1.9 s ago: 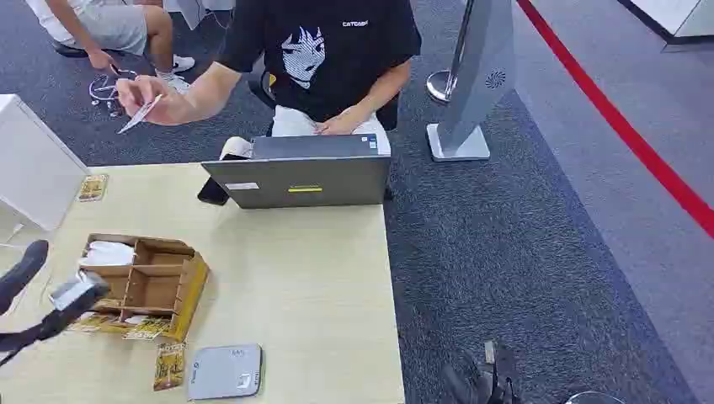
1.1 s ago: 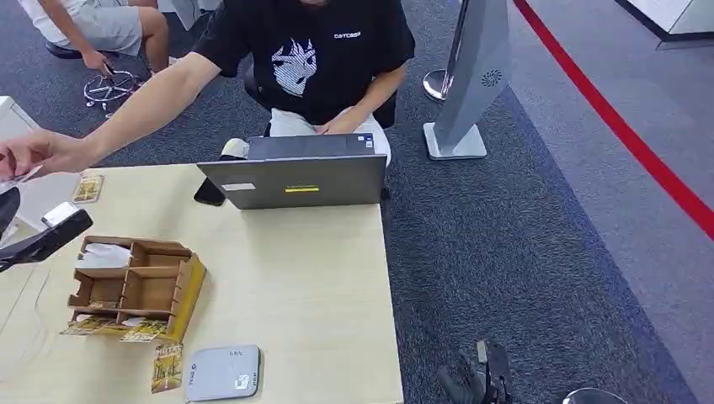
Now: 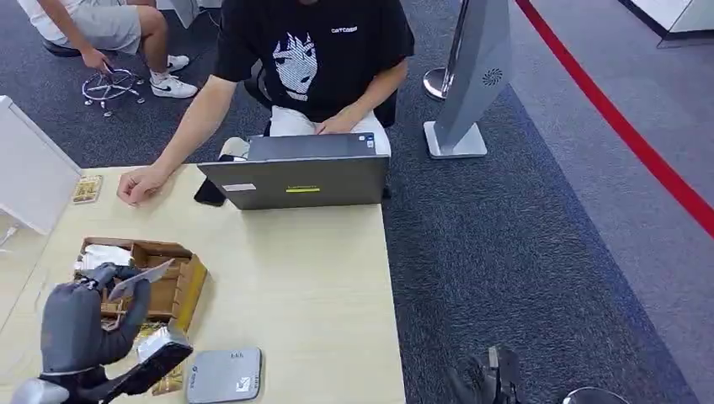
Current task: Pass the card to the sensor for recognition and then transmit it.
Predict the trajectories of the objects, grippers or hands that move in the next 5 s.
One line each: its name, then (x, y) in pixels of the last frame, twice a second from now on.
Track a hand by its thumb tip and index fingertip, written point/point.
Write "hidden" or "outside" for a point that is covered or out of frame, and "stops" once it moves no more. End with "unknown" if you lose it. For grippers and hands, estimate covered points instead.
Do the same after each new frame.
white ID card: (142, 279) (193, 328) (216, 356) (209, 367) (191, 377) (191, 388) (194, 377) (163, 299) (118, 198) (113, 150) (118, 180)
left robot hand: (143, 283)/(134, 271) (194, 333)/(186, 318) (216, 361)/(210, 345) (209, 373)/(202, 357) (193, 382)/(186, 368) (193, 394)/(185, 380) (195, 383)/(187, 368) (166, 302)/(162, 288) (121, 211)/(111, 185) (104, 189)/(76, 132) (110, 215)/(76, 143)
right robot hand: (453, 372)/(472, 359) (456, 368)/(477, 355) (459, 365)/(480, 352) (461, 365)/(482, 352) (464, 367)/(486, 355) (467, 367)/(489, 356) (465, 366)/(487, 354) (457, 364)/(478, 352) (444, 365)/(463, 351) (436, 367)/(455, 350) (436, 370)/(456, 353)
human hand on the left: (132, 199)/(123, 198) (131, 198)/(122, 197) (131, 198)/(122, 196) (131, 198)/(122, 196) (131, 197)/(122, 196) (131, 197)/(122, 196) (129, 197)/(120, 196) (135, 187)/(123, 200) (136, 165)/(119, 195) (109, 145)/(91, 165) (127, 178)/(115, 185)

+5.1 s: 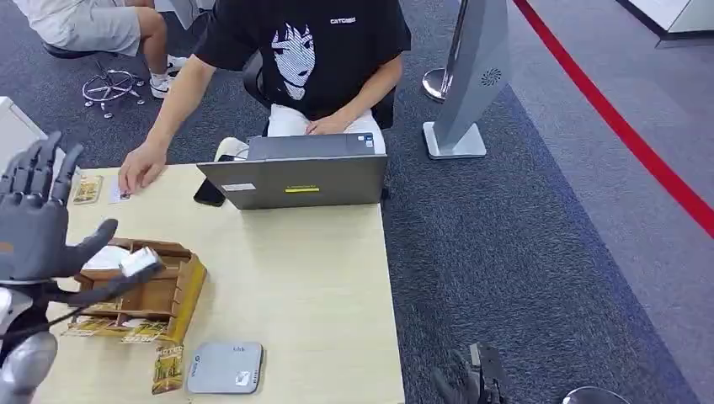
white ID card: (119, 190) (105, 191) stops
left robot hand: (113, 223)/(78, 148) (158, 357)/(173, 302) (143, 367)/(145, 301) (133, 368)/(134, 301) (123, 369)/(124, 300) (139, 348)/(134, 278) (146, 345)/(137, 271) (151, 343)/(142, 269) (155, 343)/(146, 271) (160, 345)/(148, 276) (150, 330)/(148, 305)
right robot hand: (436, 371)/(456, 354) (447, 369)/(465, 354) (452, 368)/(473, 354) (452, 370)/(473, 355) (452, 372)/(472, 356) (446, 368)/(465, 350) stops
human hand on the left: (133, 187)/(123, 192) (122, 185)/(109, 193) (94, 185)/(70, 198) (113, 184)/(95, 192) (133, 183)/(120, 186) (142, 183)/(132, 185) (142, 183)/(132, 185) (143, 188)/(126, 195) (145, 208)/(122, 217) (145, 241)/(122, 243) (145, 242)/(121, 243)
human hand on the right: (309, 126)/(308, 134) (310, 125)/(308, 134) (311, 125)/(309, 134) (318, 126)/(317, 134) (324, 127)/(326, 135) stops

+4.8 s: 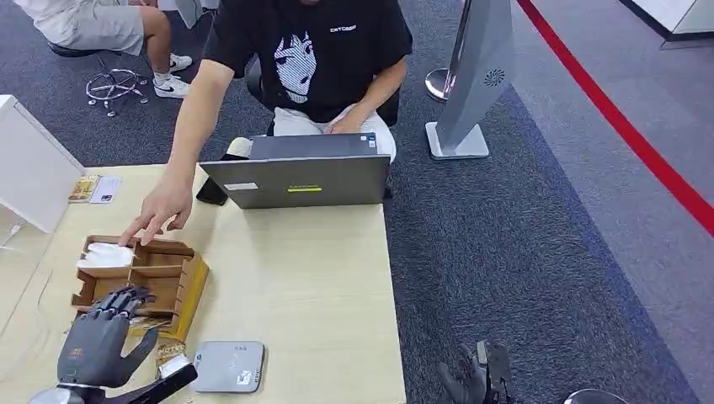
yellow hotel card: (147, 325) (151, 354) (143, 369) (139, 371) stops
yellow hotel card: hidden hidden hidden hidden (104, 328) (108, 331) (108, 331) (103, 333) (98, 333) (71, 290) (44, 248)
left robot hand: (154, 331)/(150, 297) (145, 328)/(146, 317) (142, 335)/(144, 324) (128, 347)/(125, 299) (105, 359)/(100, 288) (57, 368)/(54, 296) (79, 354)/(75, 283) (109, 345)/(104, 277) (115, 329)/(116, 307) (93, 294)/(94, 276) (71, 259)/(71, 246)
human hand on the left: (145, 242)/(121, 243) (145, 241)/(121, 242) (145, 240)/(121, 241) (148, 240)/(125, 243) (151, 240)/(128, 245) (152, 242)/(125, 247) (150, 242)/(126, 247) (148, 244)/(124, 249) (150, 243)/(125, 248) (116, 239)/(90, 237) (83, 234)/(54, 225)

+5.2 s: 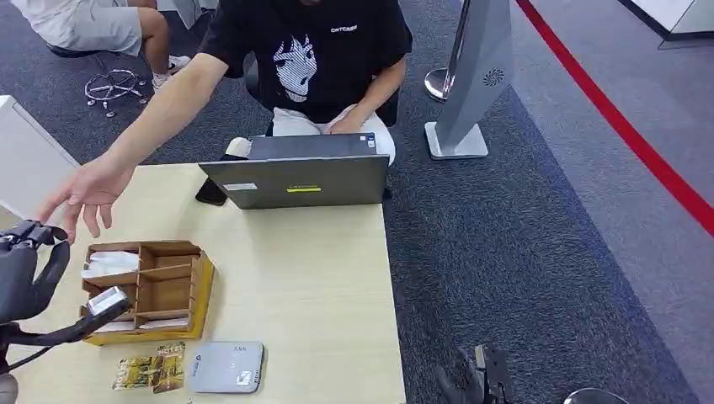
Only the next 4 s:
yellow hotel card: (33, 231) (35, 213) (67, 195) (90, 191) (131, 142) (295, 113) (279, 124) (252, 128) (244, 126)
left robot hand: (62, 244)/(62, 233) (49, 246)/(34, 203) (44, 256)/(12, 193) (45, 298)/(1, 245) (50, 379)/(0, 365) outside outside outside outside
right robot hand: (437, 369)/(457, 350) (437, 371)/(457, 352) (439, 373)/(459, 353) (451, 379)/(471, 362) (462, 387)/(471, 372) (466, 400)/(485, 391) (457, 402)/(462, 394) outside outside
human hand on the left: (69, 232)/(40, 221) (45, 203)/(21, 195) (76, 183)/(52, 185) (96, 182)/(82, 184) (135, 131)/(125, 137) (290, 109)/(286, 119) (274, 119)/(271, 129) (245, 123)/(240, 132) (239, 119)/(232, 127)
human hand on the right: (327, 128)/(330, 135) (330, 128)/(333, 135) (324, 128)/(326, 135) (312, 127)/(310, 134) (310, 127)/(308, 134) (295, 110)/(284, 125) (283, 122)/(278, 129) (247, 99)/(258, 110) (163, 98)/(141, 112)

